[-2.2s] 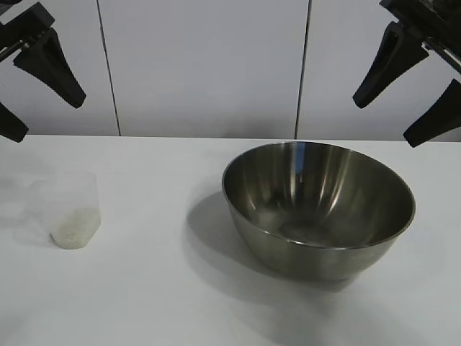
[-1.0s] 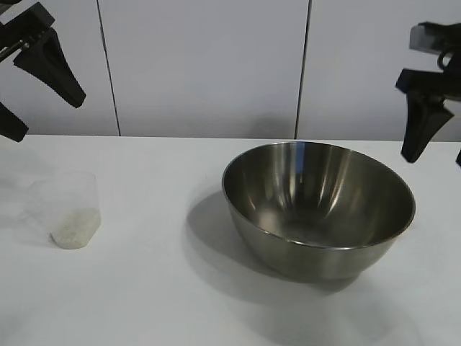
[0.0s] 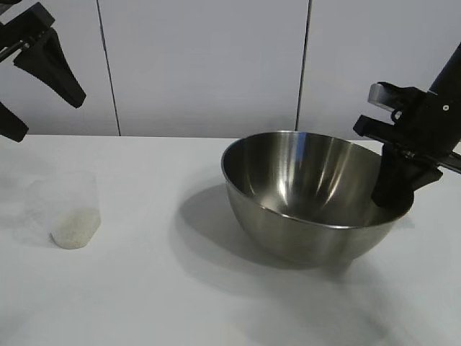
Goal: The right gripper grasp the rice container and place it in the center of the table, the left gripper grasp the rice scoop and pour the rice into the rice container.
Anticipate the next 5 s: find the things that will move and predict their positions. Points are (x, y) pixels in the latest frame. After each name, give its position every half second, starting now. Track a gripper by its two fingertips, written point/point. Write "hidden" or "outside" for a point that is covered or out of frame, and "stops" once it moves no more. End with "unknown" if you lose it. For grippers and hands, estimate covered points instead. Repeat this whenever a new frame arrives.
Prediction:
stainless steel bowl: (316, 197) (247, 173) (191, 205) (196, 208) stops
left gripper: (80, 104)/(22, 138) (80, 103)/(22, 138) (80, 103)/(22, 137) (80, 103)/(22, 137) (80, 103)/(22, 137) (80, 103)/(22, 137) (81, 103)/(22, 137) (80, 103)/(22, 137) (80, 103)/(22, 137) (81, 96)/(23, 128) (81, 85)/(25, 116)
right gripper: (379, 203)/(400, 205) (318, 179)/(333, 180) (265, 197)/(282, 194) (280, 146)/(316, 144) (400, 23)/(445, 12) outside outside outside outside outside outside

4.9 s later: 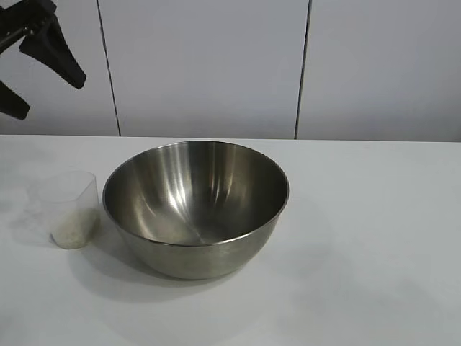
left gripper: (81, 85)/(25, 116) outside outside outside outside (12, 264)/(11, 278) (25, 226)/(25, 236) (23, 219)/(23, 229) (31, 200)/(31, 209) (38, 201)/(38, 210) (36, 207)/(35, 216)

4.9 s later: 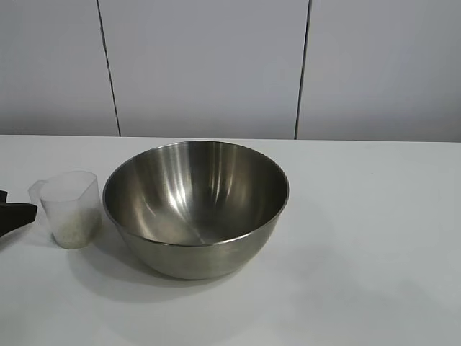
clear plastic rice scoop: (69, 208) (69, 208) (69, 208) (69, 208) (72, 207) (72, 207) (65, 208) (58, 209) (53, 203) (48, 197) (52, 136)
left gripper: (36, 208)/(35, 217) (36, 205)/(35, 215) (36, 205)/(35, 215) (42, 208)/(41, 218) (47, 196)/(45, 206) (47, 192)/(45, 201) (39, 194)/(35, 203) (31, 194)/(25, 204) (27, 187)/(21, 195) (23, 178)/(18, 186) (25, 109)/(20, 118)

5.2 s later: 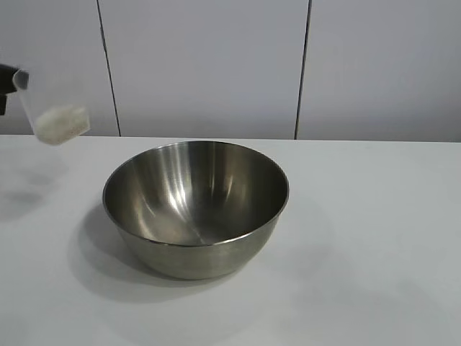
clear plastic rice scoop: (54, 106) (126, 105) (143, 119) (141, 126) (130, 132) (121, 115) (142, 106) (180, 90) (154, 25) (116, 22) (59, 6)
left gripper: (27, 76)/(21, 86) (112, 64)/(104, 72) (144, 74)/(134, 78) (153, 87)/(143, 86) (152, 99)/(143, 94) (147, 88)/(139, 81) (169, 76)/(161, 77) (208, 56)/(200, 69) (169, 0)/(131, 4) outside outside

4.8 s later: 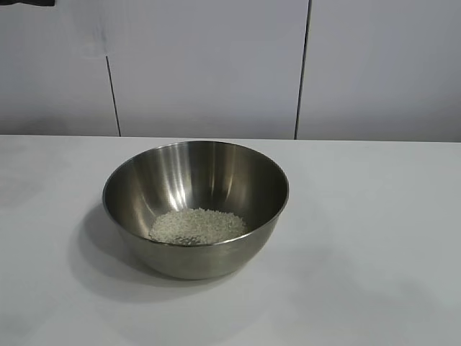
clear plastic rice scoop: (94, 20) (38, 31) (23, 100) (30, 164) (32, 202) (35, 207) (38, 208) stops
left gripper: outside outside outside (8, 151)/(8, 165) (12, 196)/(11, 211) outside outside outside outside outside outside

